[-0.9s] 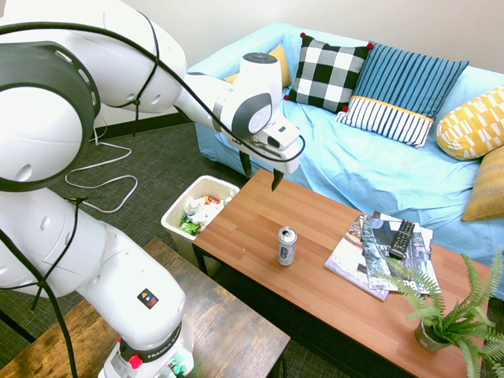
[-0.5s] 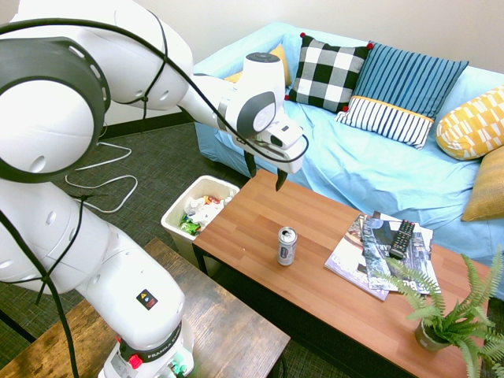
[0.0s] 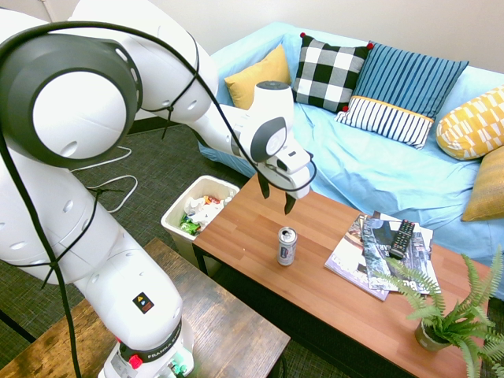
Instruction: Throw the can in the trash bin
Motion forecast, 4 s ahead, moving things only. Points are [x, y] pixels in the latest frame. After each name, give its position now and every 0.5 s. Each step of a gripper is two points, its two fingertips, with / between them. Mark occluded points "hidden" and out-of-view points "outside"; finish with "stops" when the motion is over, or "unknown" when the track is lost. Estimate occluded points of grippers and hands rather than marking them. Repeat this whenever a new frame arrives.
silver drink can: [287, 246] [287, 246] [287, 246] [287, 246] [286, 247] [285, 246] [256, 214] [203, 172] [192, 180]
gripper: [288, 206]/[269, 192] [290, 235]/[274, 219] [299, 249]/[284, 233] [296, 251]/[281, 234] [295, 250]/[282, 234] [293, 247]/[286, 238] [275, 205]/[267, 198] [210, 166]/[202, 162] [200, 177]/[193, 174]

